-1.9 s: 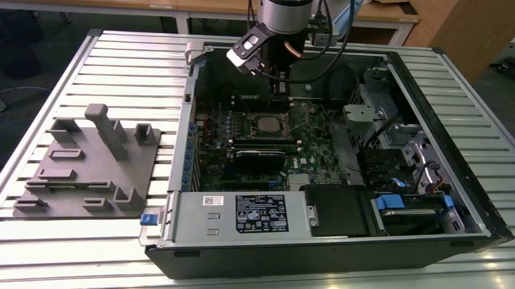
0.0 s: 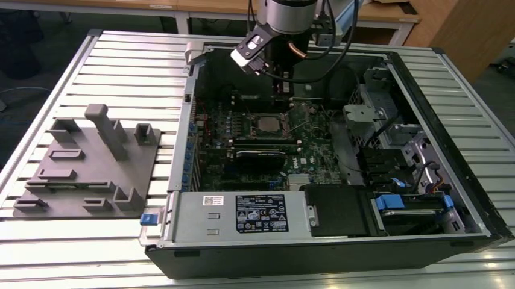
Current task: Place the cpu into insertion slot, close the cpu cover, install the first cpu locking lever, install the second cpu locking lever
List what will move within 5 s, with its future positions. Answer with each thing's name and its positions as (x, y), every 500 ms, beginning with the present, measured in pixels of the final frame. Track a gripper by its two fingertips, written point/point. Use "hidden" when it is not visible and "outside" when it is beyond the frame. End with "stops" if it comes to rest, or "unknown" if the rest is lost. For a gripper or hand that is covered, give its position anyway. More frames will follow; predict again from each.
gripper: (277, 113)/(277, 112) (278, 113)/(278, 112) (278, 112)/(278, 112) (278, 112)/(278, 112) (279, 112)/(279, 112) (281, 112)/(281, 112) (284, 112)/(284, 112) (287, 112)/(287, 111) (289, 112)/(289, 111) stops

